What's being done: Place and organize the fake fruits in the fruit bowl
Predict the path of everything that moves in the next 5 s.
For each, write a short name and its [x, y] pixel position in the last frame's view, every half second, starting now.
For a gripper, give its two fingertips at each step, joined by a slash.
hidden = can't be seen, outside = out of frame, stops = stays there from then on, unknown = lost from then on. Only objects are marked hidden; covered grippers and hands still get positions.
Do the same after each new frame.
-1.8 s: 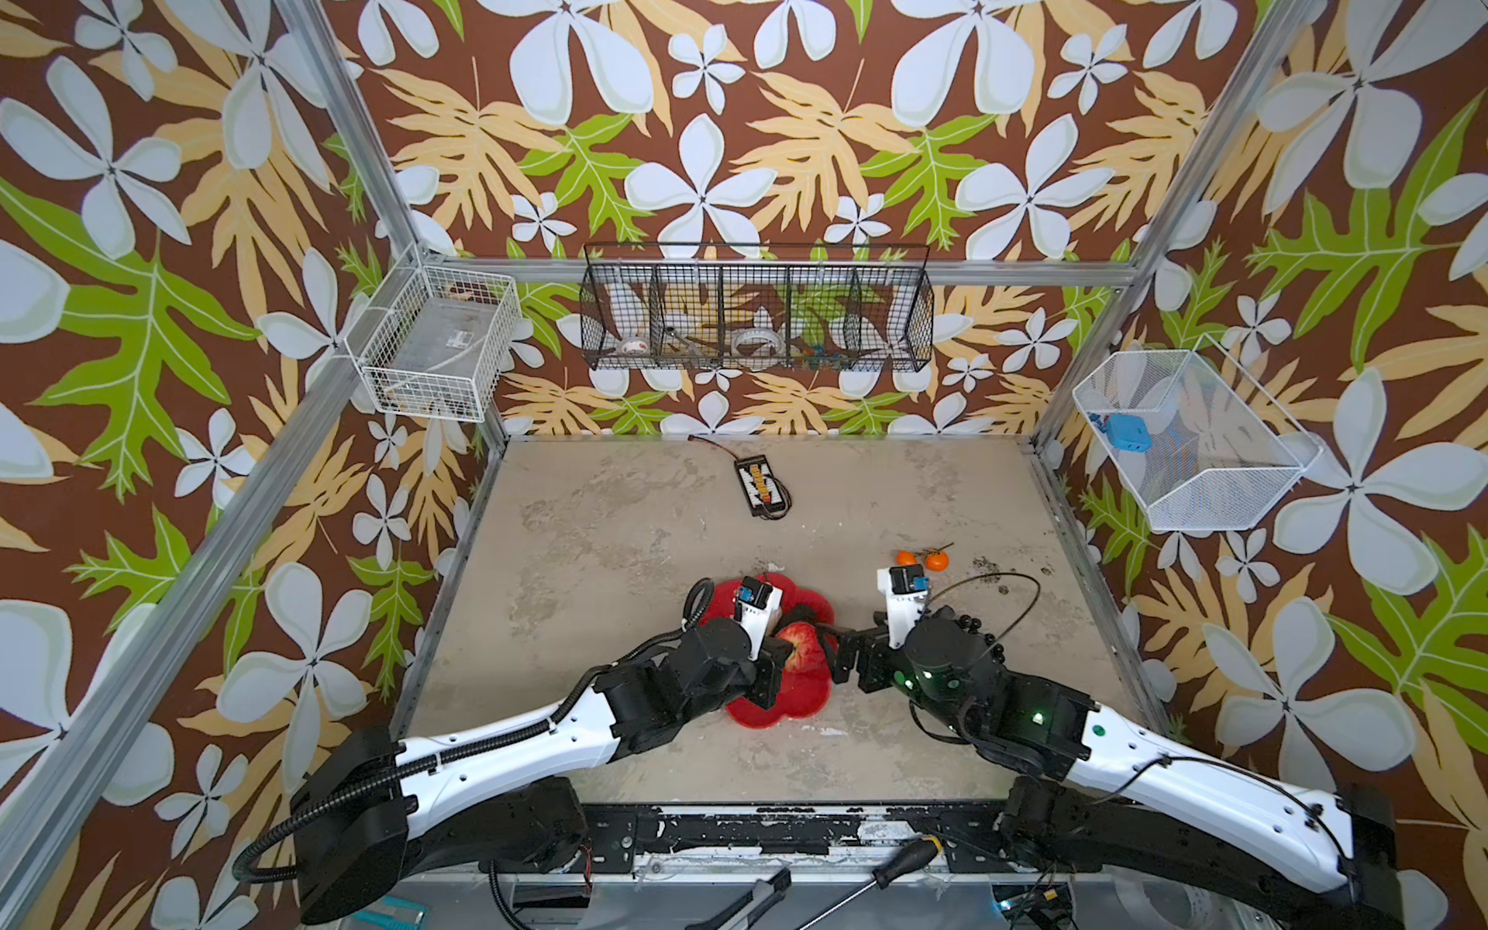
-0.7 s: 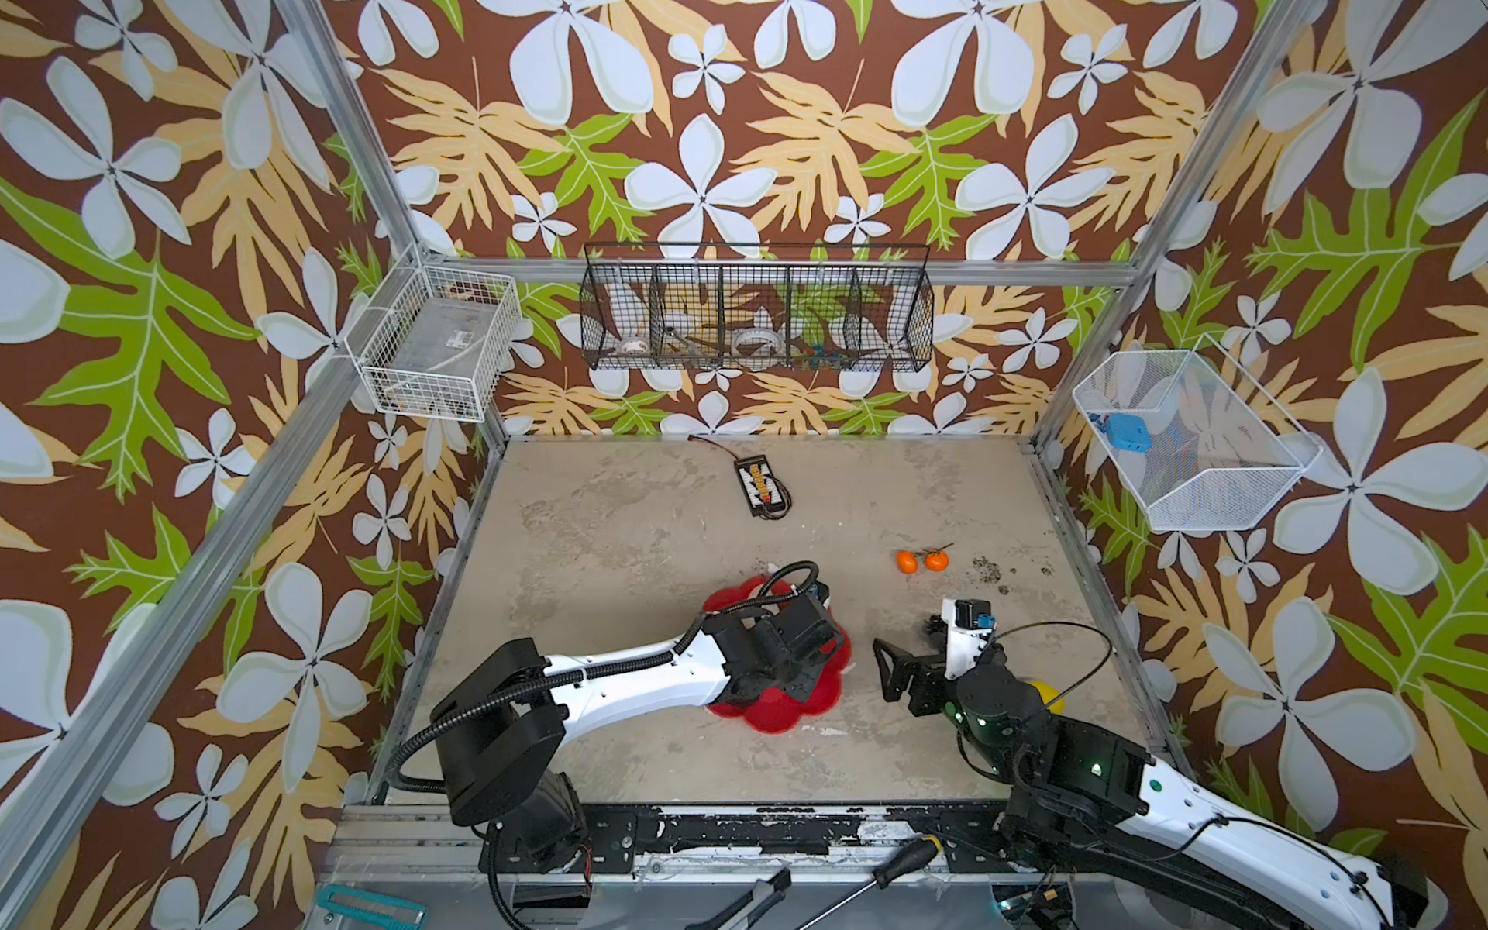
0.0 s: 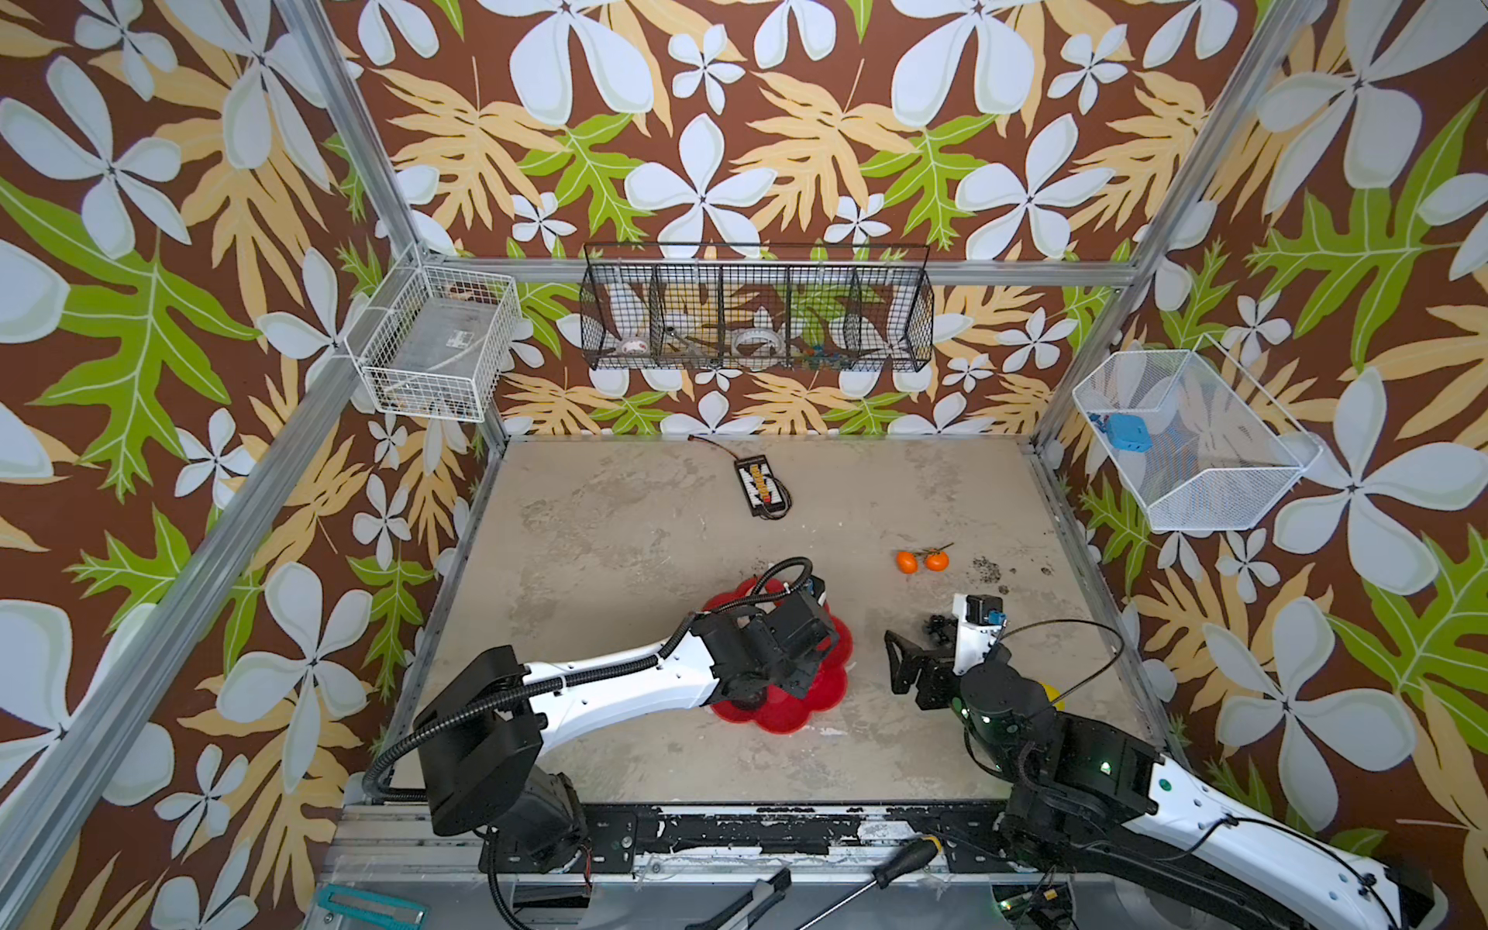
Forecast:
yellow lemon: [1039, 704] [1039, 704] hidden hidden [1029, 707] [1025, 709] [1021, 708] [1016, 705] [993, 689] [937, 663] [860, 663]
robot's left gripper: [792, 649]/[807, 657] [758, 641]/[785, 655] [687, 645]/[724, 656] [673, 649]/[711, 662] stops
robot's right gripper: [886, 635]/[945, 632] [914, 643]/[975, 660] [958, 646]/[1019, 683] [1005, 651]/[1061, 701] [1027, 659]/[1077, 713] [1011, 665]/[1058, 715] [1013, 670]/[1048, 708] [1017, 675]/[1044, 705] [985, 653]/[1016, 680] [926, 624]/[960, 645] [817, 631]/[856, 635]

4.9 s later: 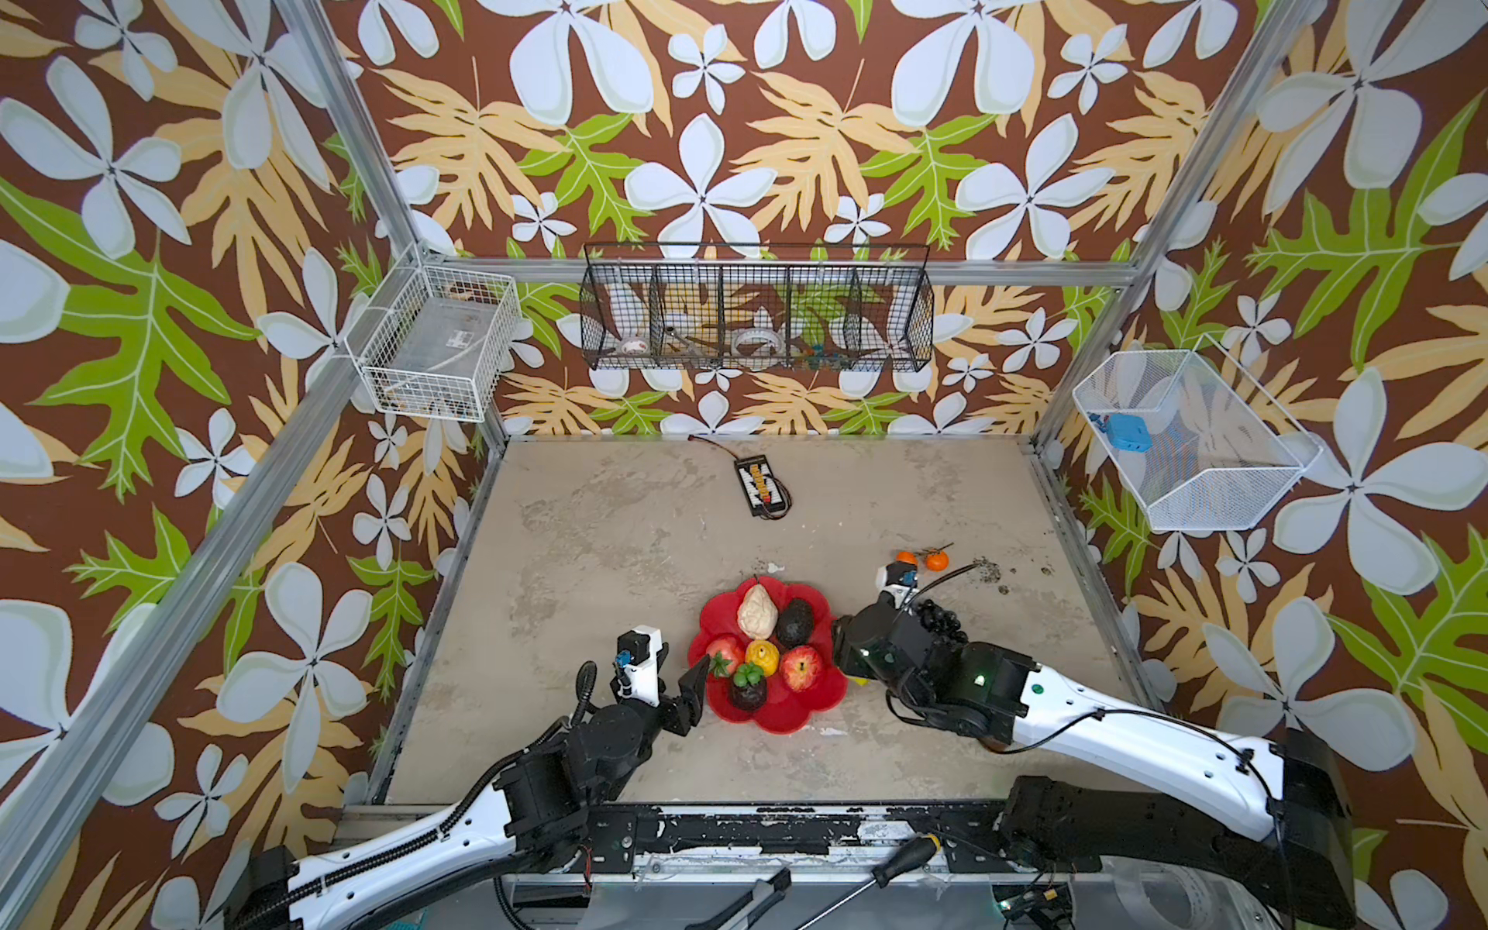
yellow lemon: [860, 663] hidden [774, 702] [775, 696] [777, 691] [772, 688] [772, 702] stops
robot's right gripper: [832, 626]/[870, 633] [765, 672]/[804, 662] [759, 672]/[798, 658] [752, 713]/[792, 686] [783, 718]/[814, 697] [781, 719]/[806, 701] [771, 723]/[806, 697] [794, 684]/[834, 663] [919, 625]/[964, 635] [969, 682]/[1013, 713] [968, 702]/[1009, 741]

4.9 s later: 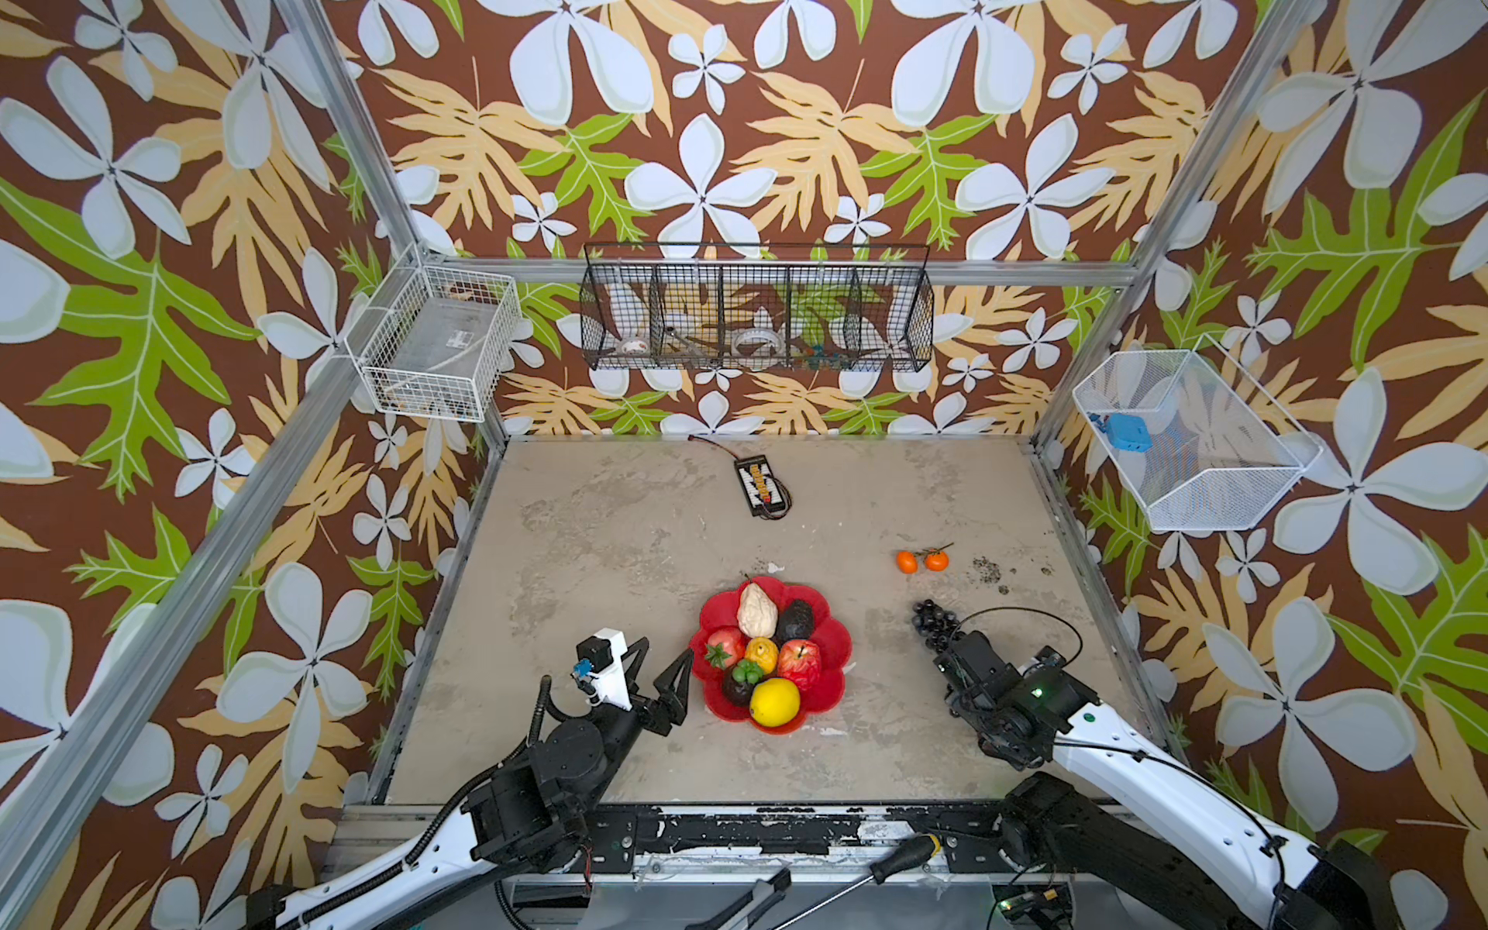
robot's left gripper: [648, 641]/[691, 652] [650, 643]/[693, 653] [651, 643]/[694, 654] [651, 643]/[694, 654] [651, 643]/[695, 654] [651, 643]/[695, 654] [651, 643]/[695, 654] [652, 643]/[696, 654] [654, 643]/[698, 654] [676, 640]/[720, 652] [729, 630]/[763, 639]
robot's right gripper: [969, 699]/[1012, 738] [959, 697]/[997, 730] [963, 698]/[1001, 733] [967, 705]/[995, 731] [956, 711]/[988, 741] [961, 711]/[988, 737] [965, 702]/[994, 728] [968, 679]/[997, 703] [885, 631]/[912, 638] [786, 640]/[812, 628] [771, 663]/[793, 640]

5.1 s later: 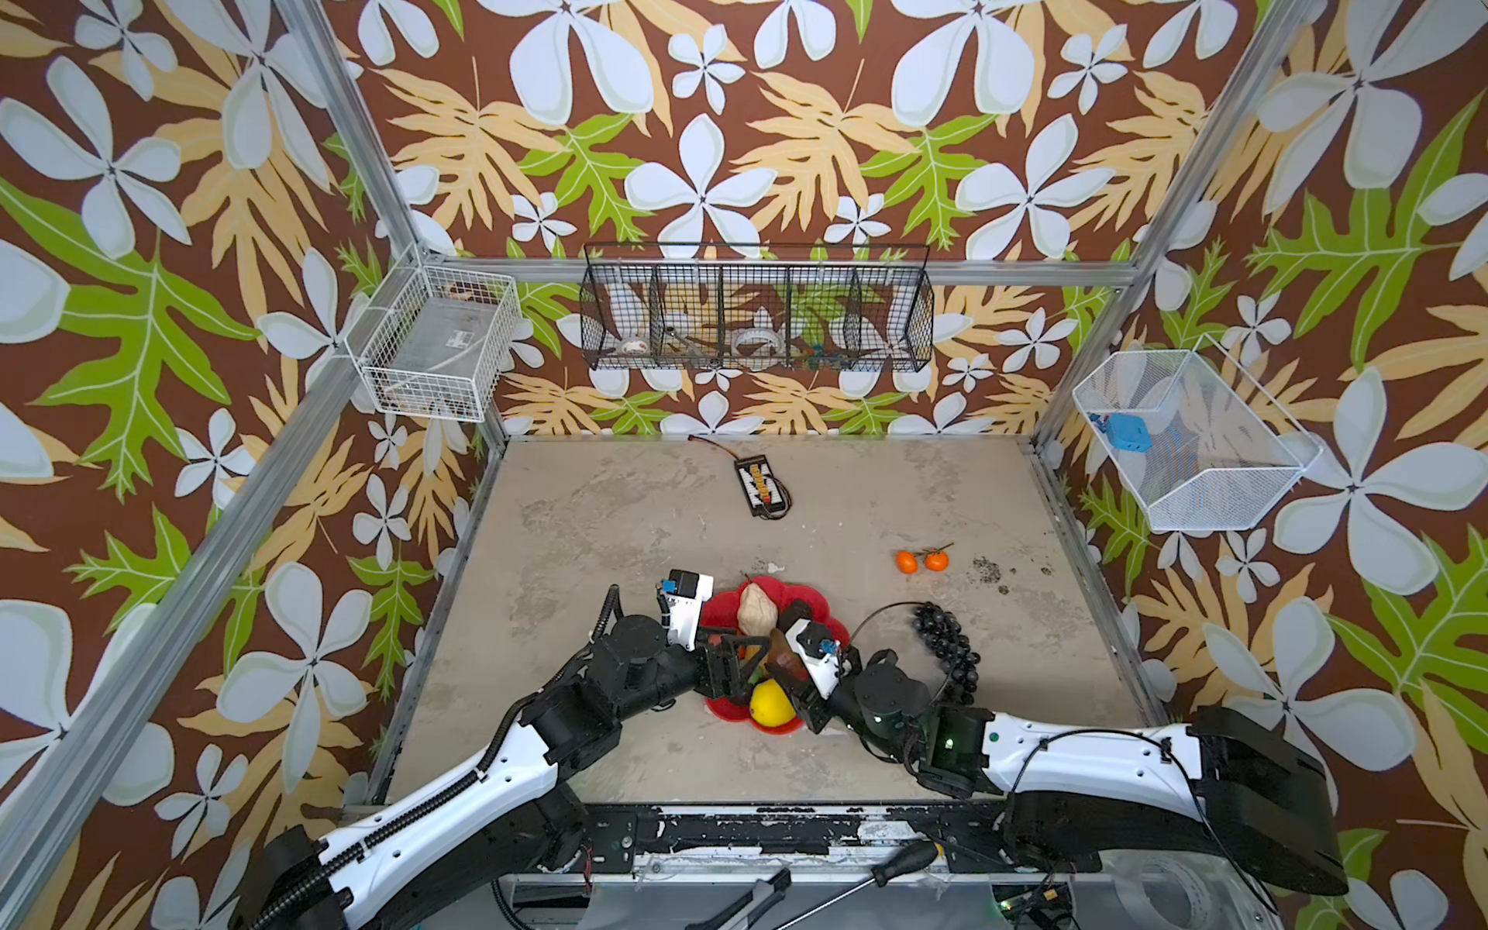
brown kiwi: [784, 651] [762, 663] [750, 661] [747, 660] [746, 660] [746, 660] [746, 658] [744, 640] [738, 615] [729, 613] [721, 611]
robot's left gripper: [738, 633]/[769, 642] [744, 637]/[772, 645] [749, 647]/[767, 649] [752, 647]/[765, 647] [755, 647]/[762, 647] [756, 645]/[761, 646] [757, 644]/[761, 644] [751, 628]/[754, 629] [720, 578]/[723, 578] stops
robot's right gripper: [767, 666]/[789, 642] [757, 676]/[779, 650] [751, 681]/[775, 655] [742, 686]/[765, 660] [741, 685]/[765, 659] [741, 685]/[766, 659] [742, 683]/[769, 655] [745, 683]/[789, 645] [819, 656]/[869, 632] [853, 657]/[902, 638] [865, 654]/[915, 638]

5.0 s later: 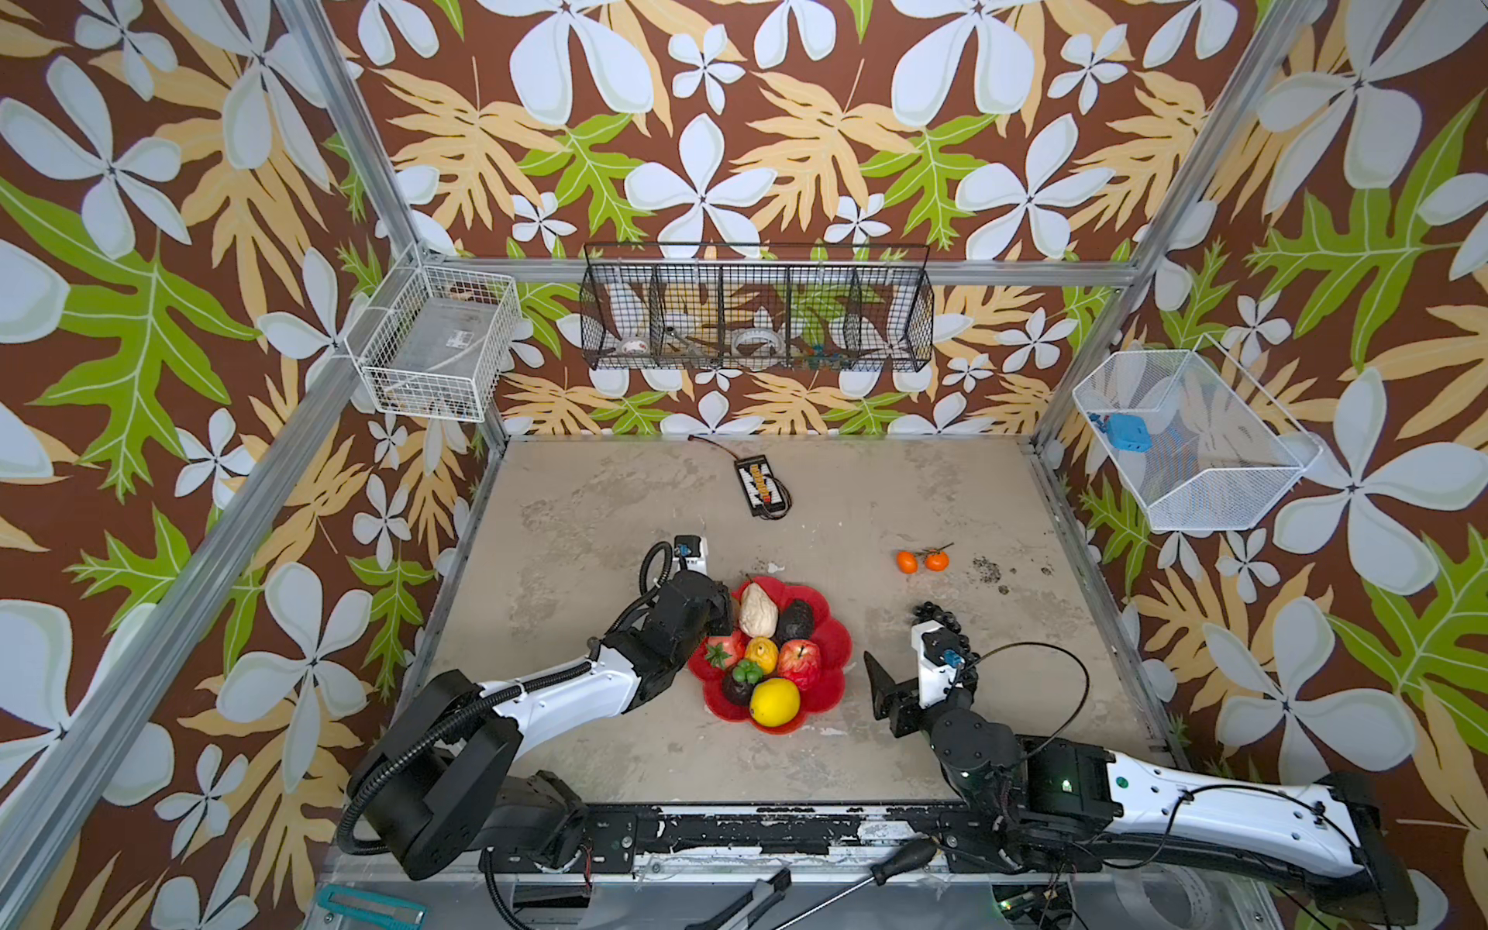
pair of small oranges on a stem: [923, 560] [923, 560] [923, 560] [923, 560] [923, 560] [922, 560] [919, 561] [916, 562] [904, 561] [873, 588] [850, 625]
robot's left gripper: [716, 584]/[721, 585] [708, 579]/[728, 579] [658, 612]/[689, 612] [651, 633]/[685, 637] stops
robot's right gripper: [865, 654]/[915, 638] [881, 635]/[934, 626] [926, 602]/[974, 612] [929, 574]/[970, 587] [924, 535]/[953, 546] [924, 538]/[950, 547] [917, 535]/[933, 539] [915, 535]/[918, 536] [912, 531]/[914, 531] [863, 542]/[865, 542] [819, 610]/[820, 609]

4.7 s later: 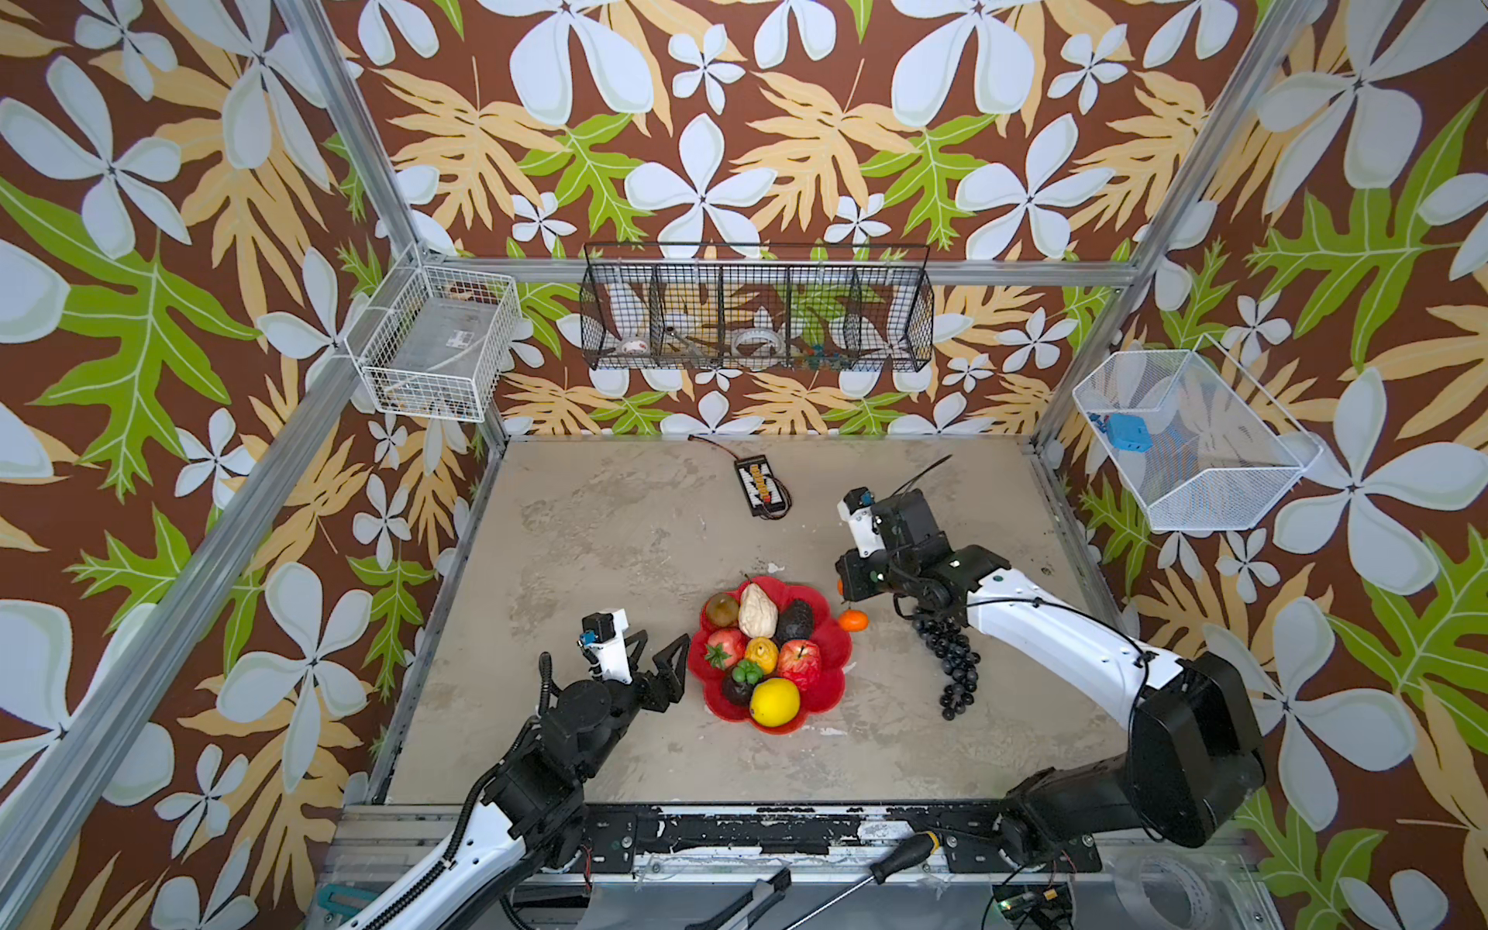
pair of small oranges on a stem: [858, 607] [844, 636] [834, 657] stops
robot's right gripper: [837, 568]/[839, 567] [816, 622]/[817, 621] [813, 620]/[815, 620] [814, 621]/[820, 619] [806, 617]/[834, 608] [862, 601]/[909, 596] [933, 608]/[988, 623] [896, 611]/[945, 619] [873, 639]/[908, 638] [874, 636]/[899, 633] [859, 652]/[873, 647]

